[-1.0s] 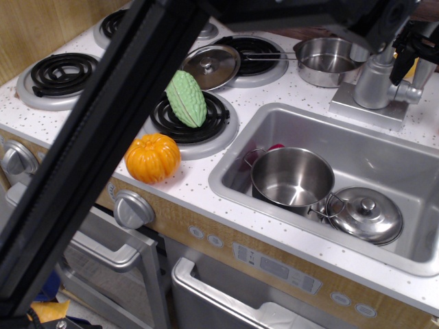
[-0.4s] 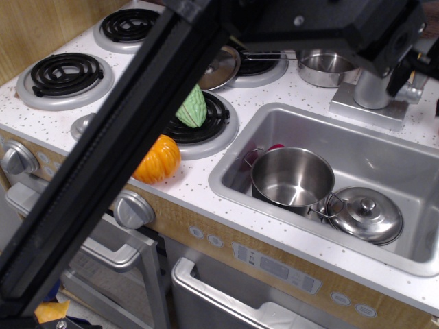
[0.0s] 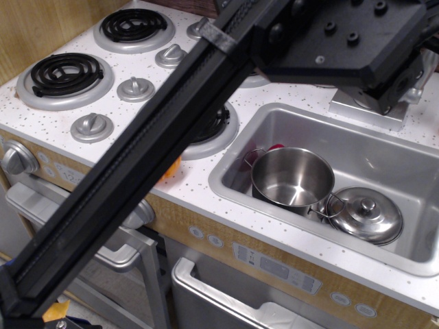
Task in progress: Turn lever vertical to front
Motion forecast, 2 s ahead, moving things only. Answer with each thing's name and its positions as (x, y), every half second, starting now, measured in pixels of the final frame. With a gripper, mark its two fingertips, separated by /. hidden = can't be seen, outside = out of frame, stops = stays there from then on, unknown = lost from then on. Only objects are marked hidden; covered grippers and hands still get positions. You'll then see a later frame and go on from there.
silver faucet lever: (422, 77) (422, 77) (422, 77) (421, 78) (416, 85)
black robot gripper: (398, 88)/(438, 107) (394, 90)/(434, 108) outside outside (407, 78)/(431, 89)

